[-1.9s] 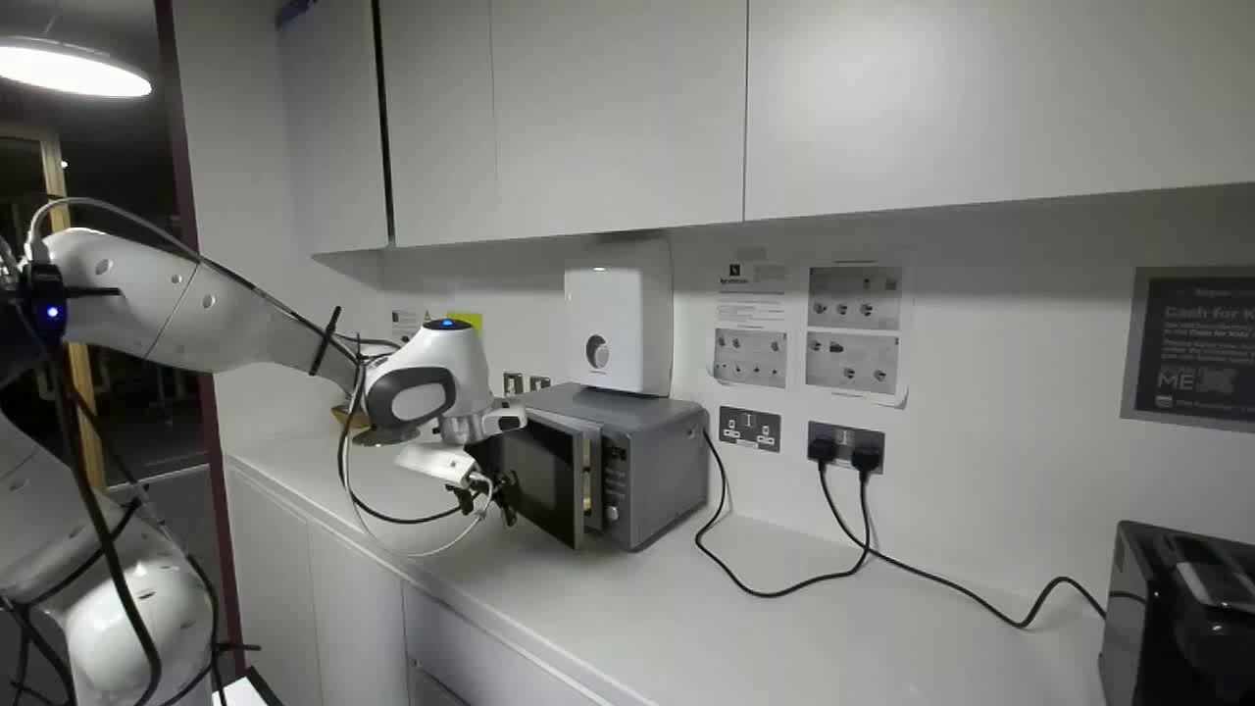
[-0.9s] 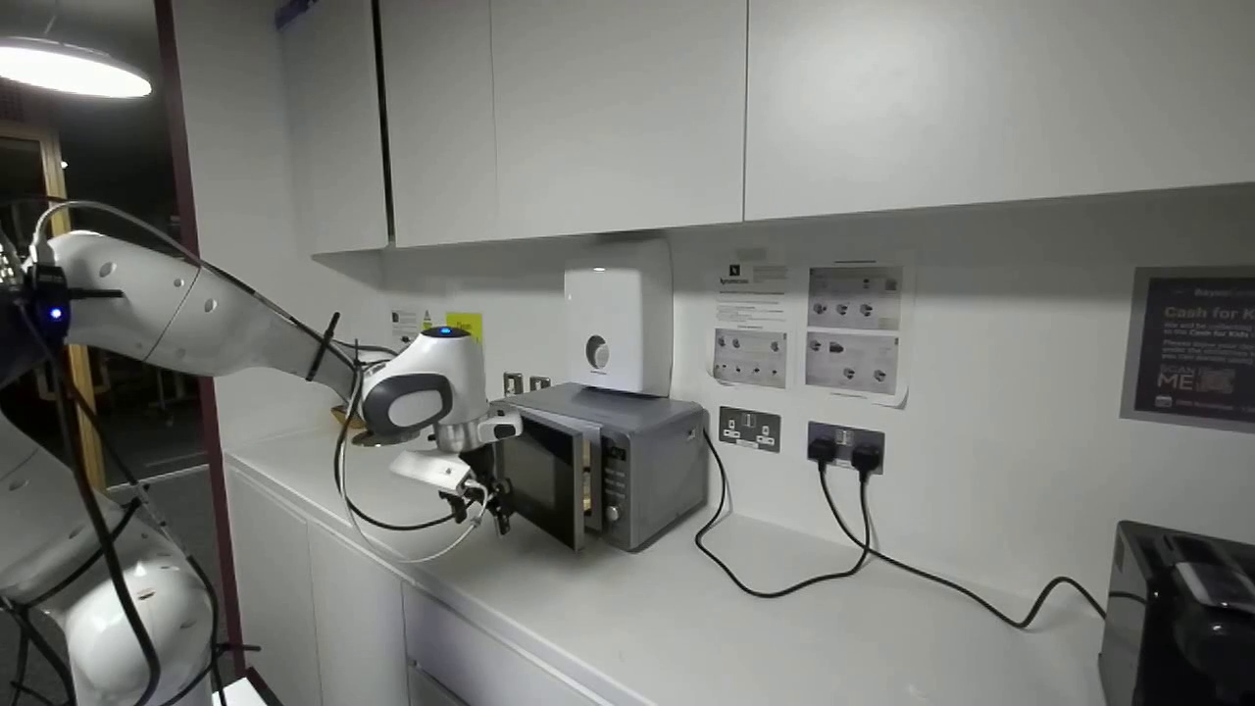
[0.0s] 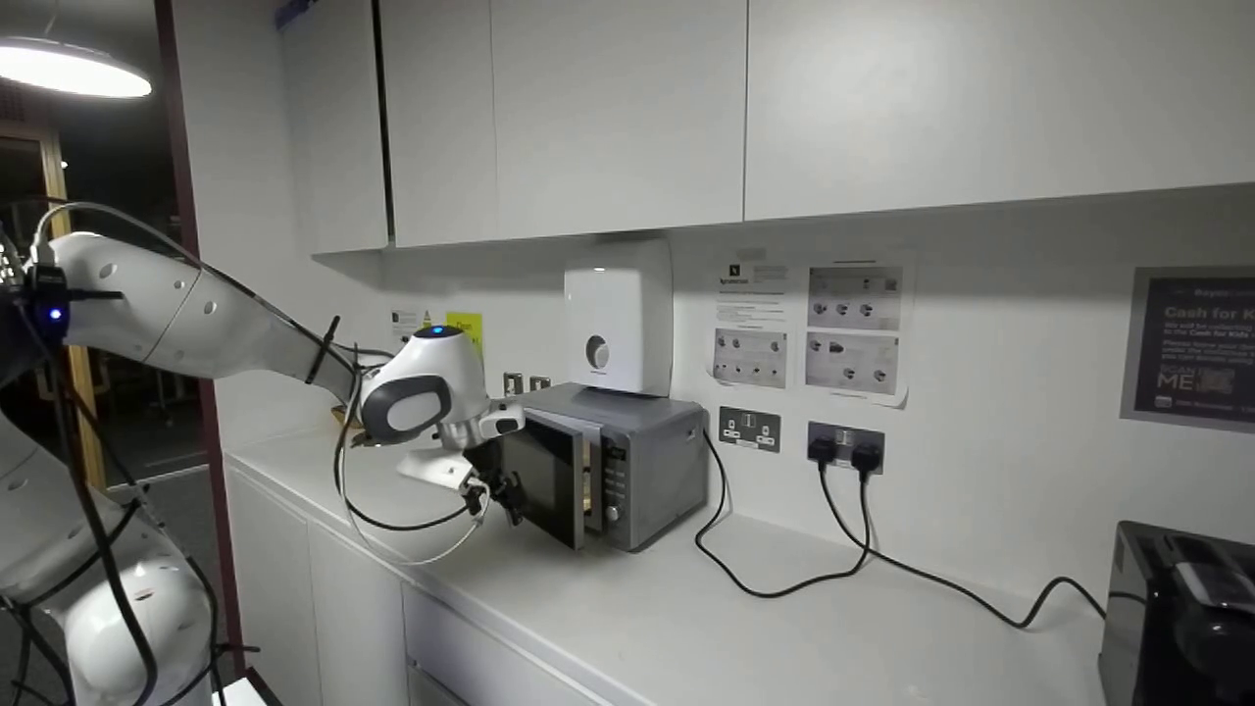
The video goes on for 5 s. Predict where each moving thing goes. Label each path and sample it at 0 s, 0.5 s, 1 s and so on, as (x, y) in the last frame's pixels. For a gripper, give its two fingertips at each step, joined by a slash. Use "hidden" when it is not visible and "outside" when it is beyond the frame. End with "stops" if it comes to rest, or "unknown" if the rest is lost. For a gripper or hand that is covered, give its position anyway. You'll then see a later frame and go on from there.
gripper: (517, 524)/(479, 513) (538, 514)/(502, 503) (561, 512)/(529, 497) (567, 510)/(539, 496) (553, 503)/(541, 498) (542, 488)/(542, 488) (543, 479)/(543, 479) (546, 477)/(546, 477) stops

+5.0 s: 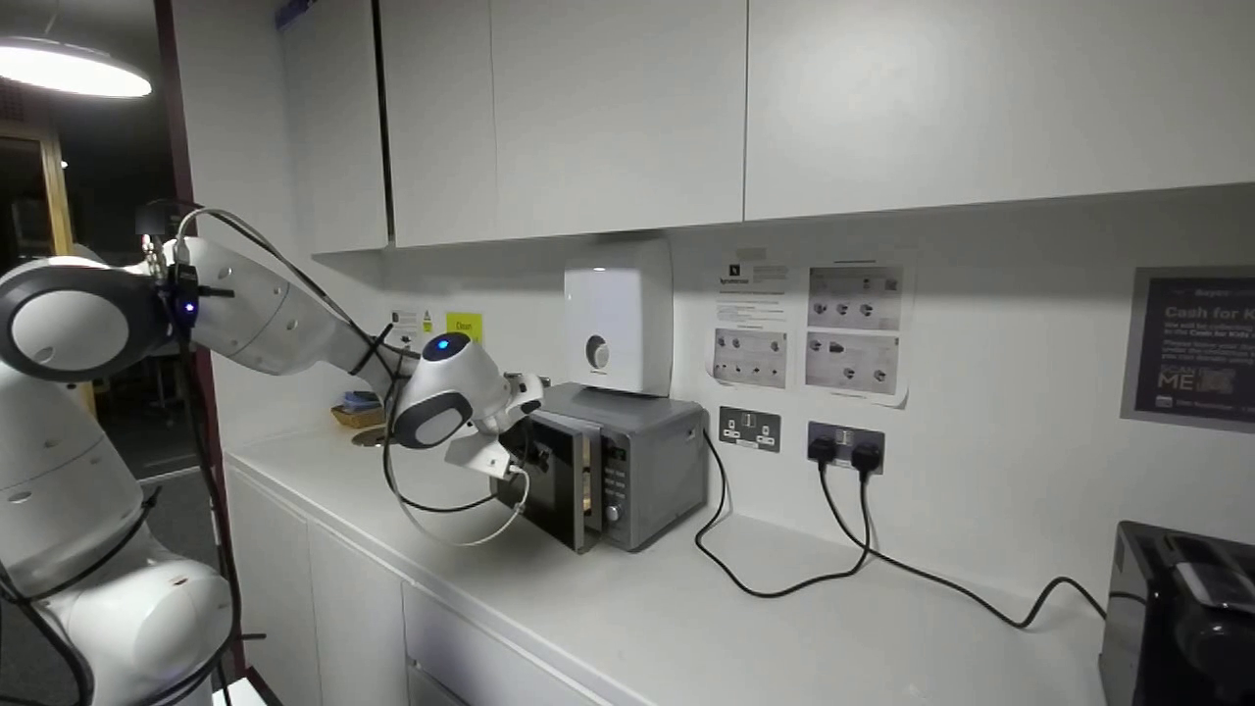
gripper: (545, 469)/(545, 469) (555, 459)/(555, 459) (564, 451)/(564, 450) (572, 444)/(572, 444) (578, 443)/(578, 443) (579, 444)/(579, 444) (580, 442)/(580, 442) (583, 439)/(583, 439) (588, 449)/(588, 449) (592, 483)/(592, 483) (581, 491)/(580, 491)

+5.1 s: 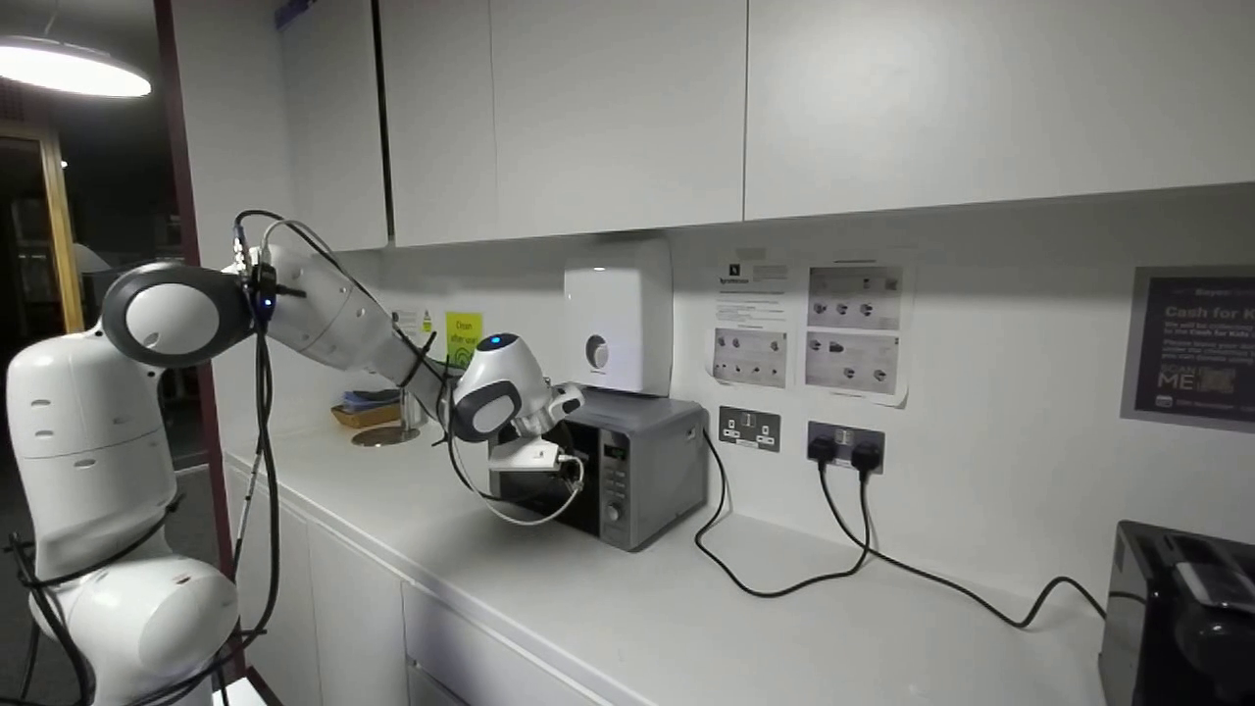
gripper: (578, 490)/(577, 490) (558, 474)/(557, 474) stops

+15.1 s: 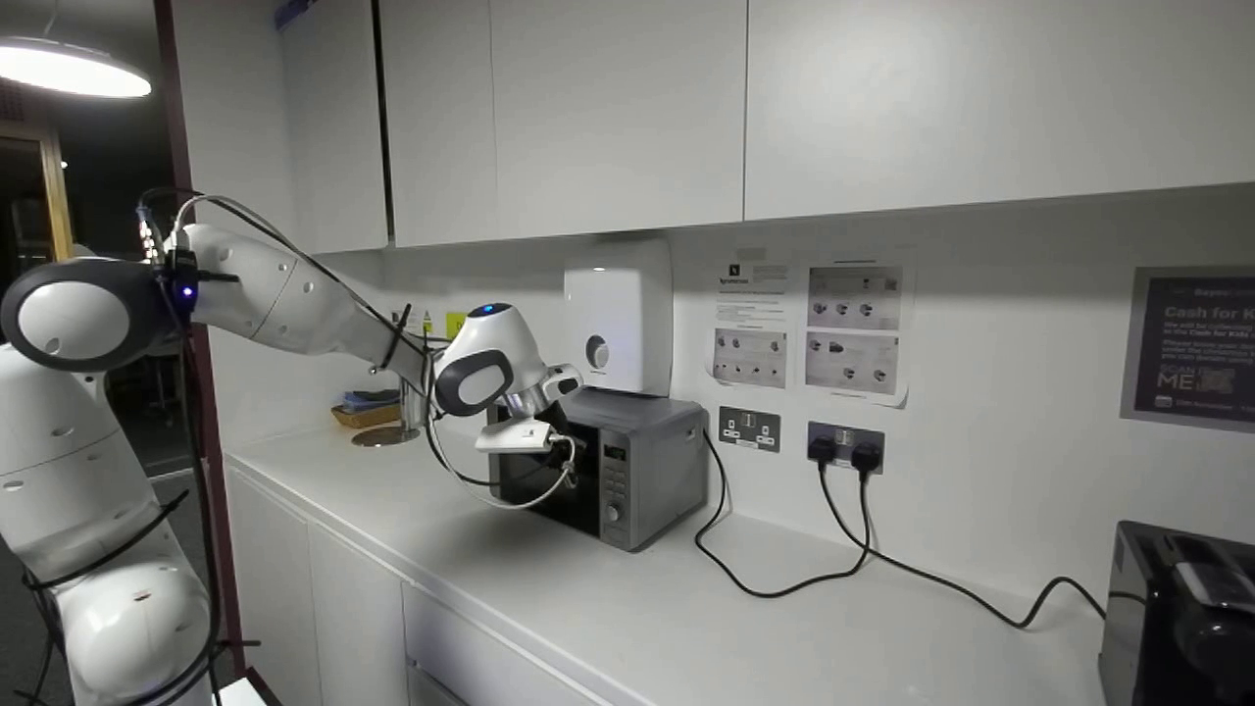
gripper: (575, 483)/(574, 483) (583, 500)/(582, 500) (585, 503)/(584, 503) (589, 498)/(588, 498) (595, 493)/(594, 493) (600, 496)/(600, 496) (599, 497)/(599, 497) (604, 493)/(603, 493) (611, 500)/(611, 500) stops

